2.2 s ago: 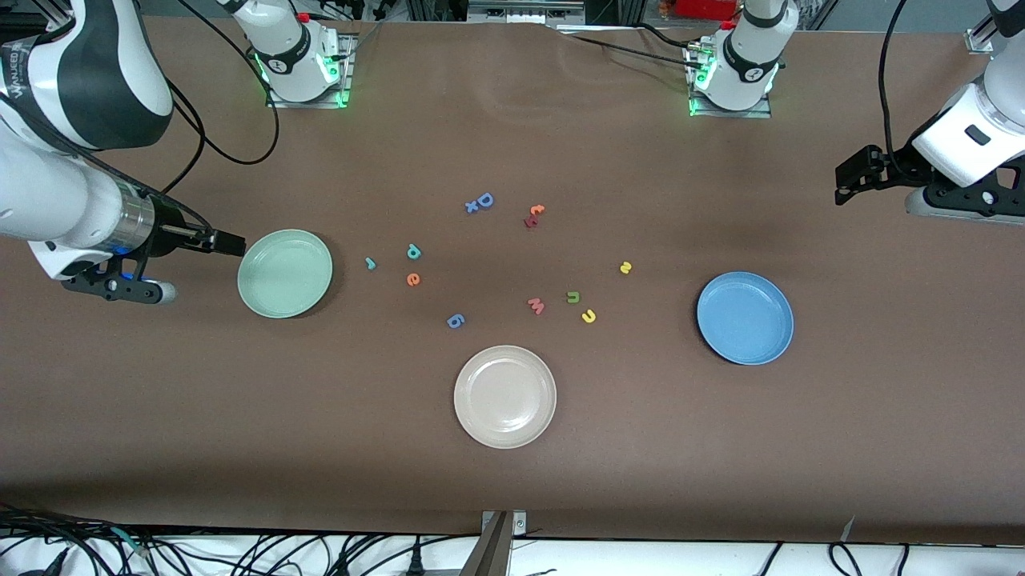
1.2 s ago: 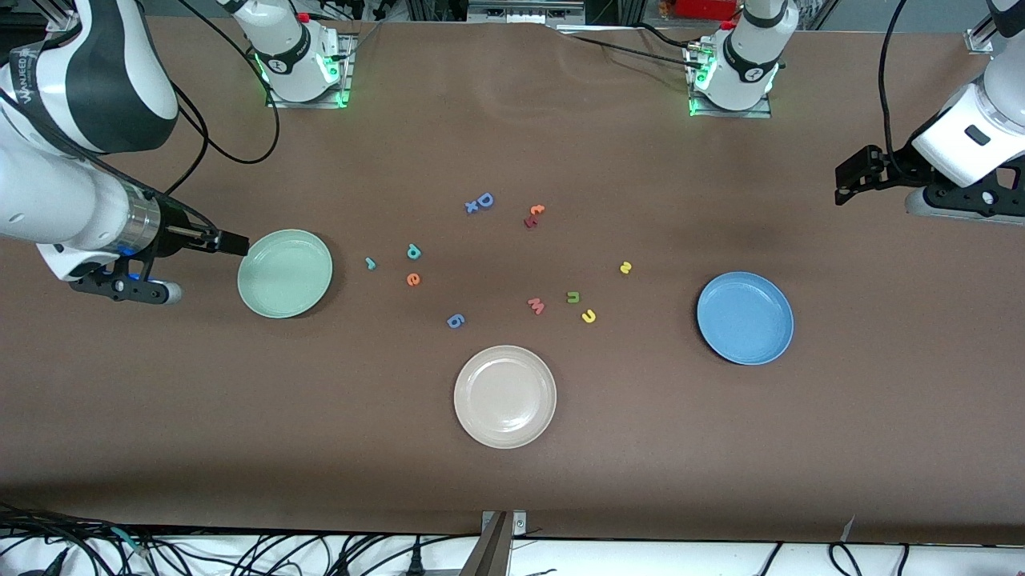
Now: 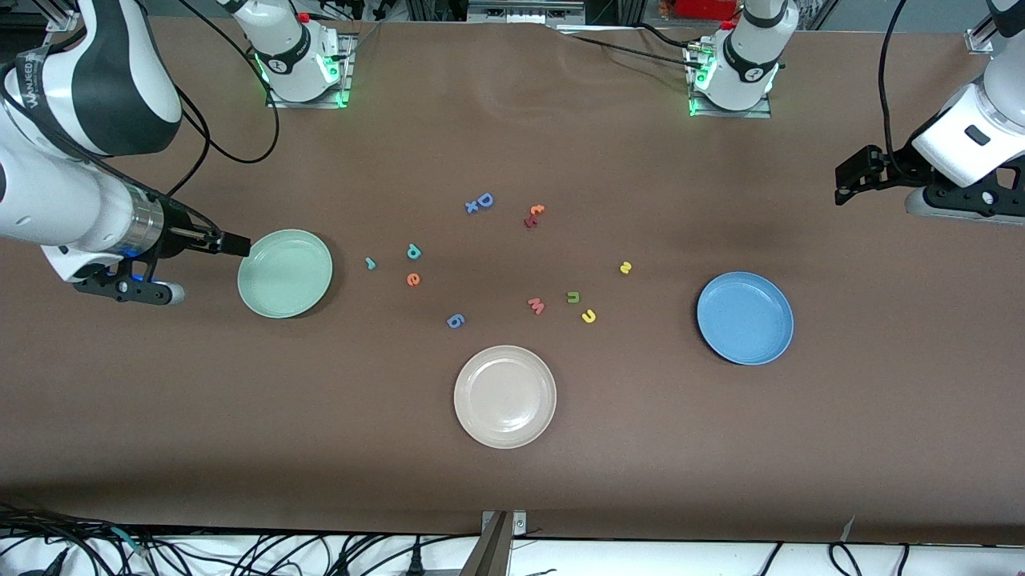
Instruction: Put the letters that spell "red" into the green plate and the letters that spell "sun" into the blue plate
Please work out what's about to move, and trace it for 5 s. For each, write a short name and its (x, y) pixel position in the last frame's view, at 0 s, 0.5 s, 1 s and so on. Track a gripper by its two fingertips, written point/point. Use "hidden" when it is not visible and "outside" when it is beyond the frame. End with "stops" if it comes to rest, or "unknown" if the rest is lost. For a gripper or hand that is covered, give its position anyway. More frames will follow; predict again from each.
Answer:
robot's left gripper: (837, 201)/(902, 208) (831, 194)/(894, 201) (793, 212)/(851, 221) (696, 248)/(743, 263) (625, 257)/(667, 275) (615, 262)/(653, 278) (600, 255)/(634, 271) (611, 257)/(626, 264) (661, 257)/(661, 258) (628, 265)/(642, 272) (597, 257)/(633, 272)
robot's right gripper: (193, 241)/(246, 250) (193, 241)/(246, 251) (194, 242)/(247, 251) (198, 243)/(250, 254) (256, 254)/(304, 267) (317, 265)/(359, 277) (342, 260)/(381, 268) (344, 261)/(382, 267) (353, 263)/(383, 268) (358, 264)/(381, 268) (362, 264)/(379, 267)

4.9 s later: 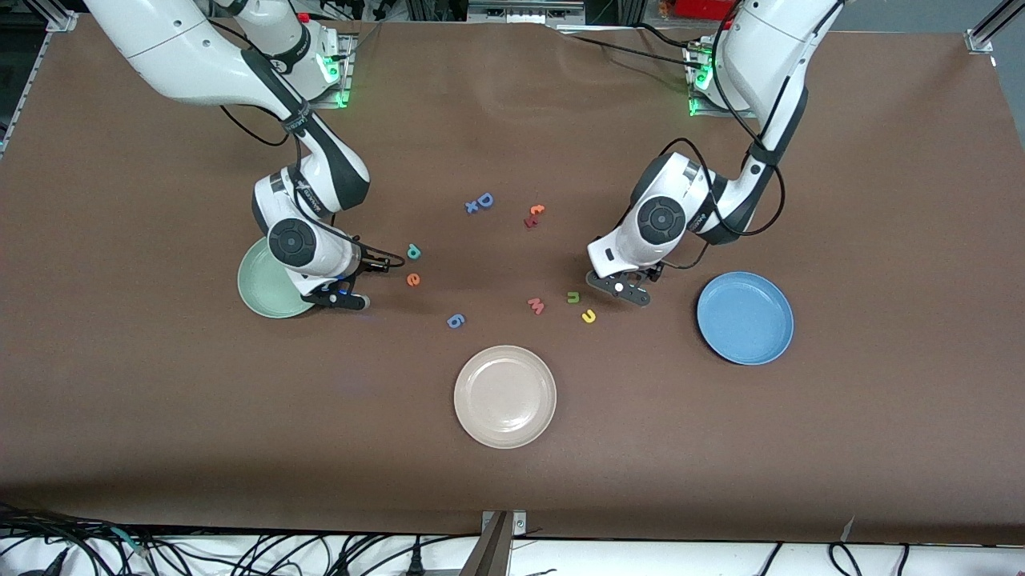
robot's left gripper: (599, 258)/(634, 273) (601, 253)/(629, 266) (613, 261)/(622, 265) (691, 270)/(699, 275) (739, 305)/(750, 313) (703, 295)/(737, 322) (605, 277)/(646, 294) (572, 308)/(613, 321) (554, 314)/(595, 310) (570, 321)/(605, 315) (578, 317)/(590, 314)
robot's right gripper: (362, 264)/(379, 267) (367, 265)/(378, 266) (367, 265)/(374, 266) (317, 264)/(325, 265) (255, 275)/(263, 276) (261, 277)/(275, 278) (266, 274)/(305, 278) (342, 252)/(378, 264) (390, 248)/(423, 263) (395, 242)/(426, 256) (399, 242)/(425, 253)

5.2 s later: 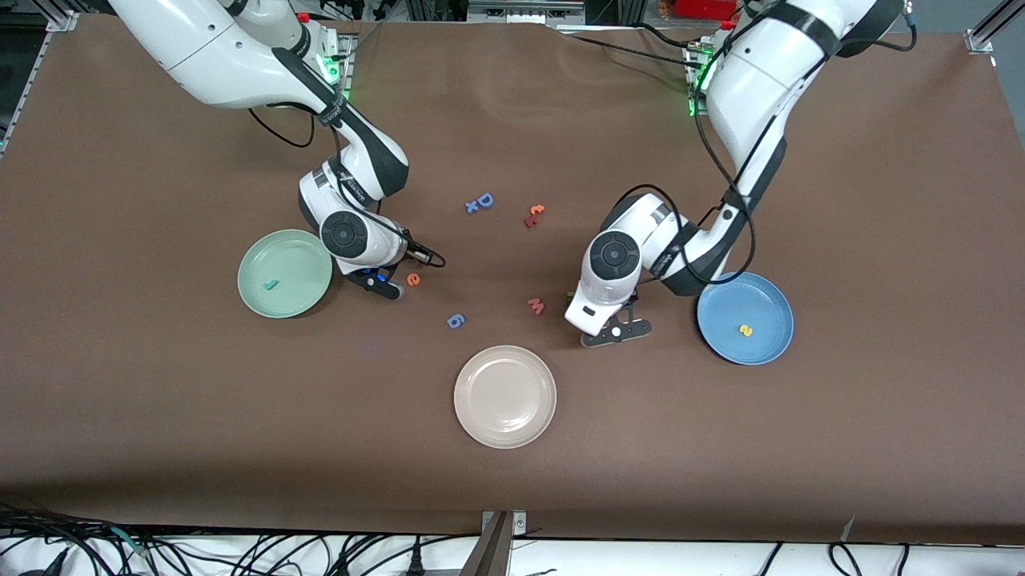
robot's left gripper: (590, 311)/(602, 308) (670, 305)/(685, 305) (704, 305)/(718, 307) (701, 303)/(735, 309) (623, 292)/(667, 300) (563, 295)/(604, 306) (553, 285)/(591, 297) (561, 289)/(583, 296) (568, 294)/(581, 297) (613, 287)/(627, 291) (708, 304)/(722, 308)
robot's right gripper: (404, 244)/(424, 253) (410, 247)/(421, 252) (396, 246)/(408, 251) (316, 265)/(329, 268) (283, 271)/(297, 273) (272, 272)/(299, 276) (300, 267)/(340, 276) (336, 264)/(374, 279) (382, 262)/(418, 277) (392, 264)/(426, 279) (393, 265)/(427, 280)

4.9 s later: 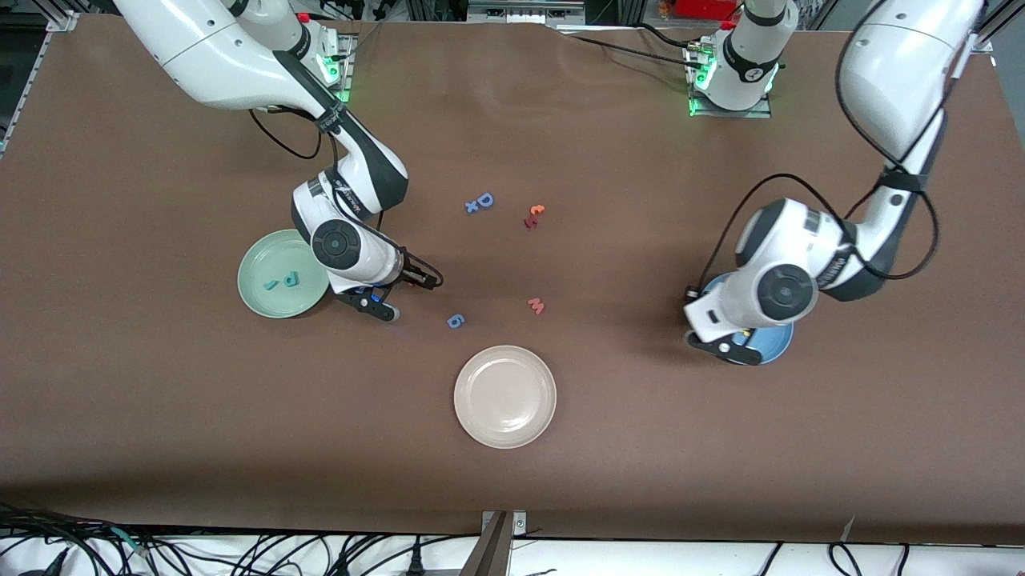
robot's left gripper: (696, 303)/(711, 307) (732, 293)/(745, 298) (728, 285)/(761, 300) (695, 263)/(739, 286) (753, 230)/(810, 253) (780, 203)/(847, 224) (813, 202)/(883, 218) (842, 185)/(909, 197) (811, 177)/(875, 189) (828, 197)/(888, 206) (825, 195)/(887, 204)
robot's right gripper: (393, 265)/(427, 280) (394, 265)/(427, 280) (389, 271)/(421, 284) (395, 274)/(421, 284) (405, 277)/(416, 282) (405, 277)/(416, 282) (389, 277)/(400, 282) (322, 278)/(335, 281) (263, 280)/(276, 281) (279, 266)/(291, 266) (291, 256)/(304, 256)

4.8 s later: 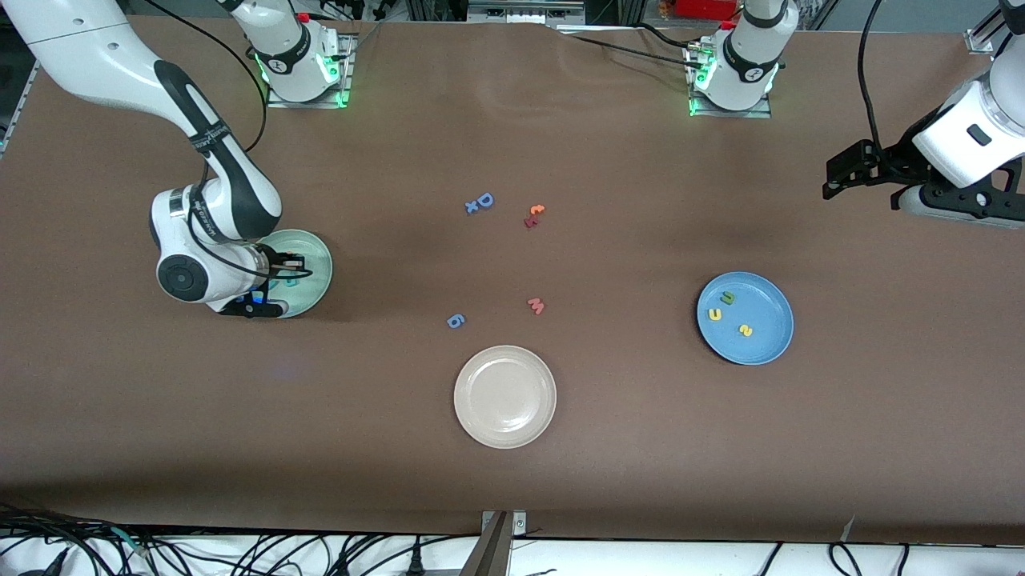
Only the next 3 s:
robot's left gripper: (825, 195)/(887, 204) (838, 196)/(901, 204) (860, 199)/(926, 206) stops
robot's right gripper: (284, 258)/(297, 258) (290, 256)/(313, 256) (249, 291)/(293, 293) (189, 287)/(241, 293) (176, 290)/(230, 296) (158, 272)/(215, 277) (140, 258)/(198, 264)

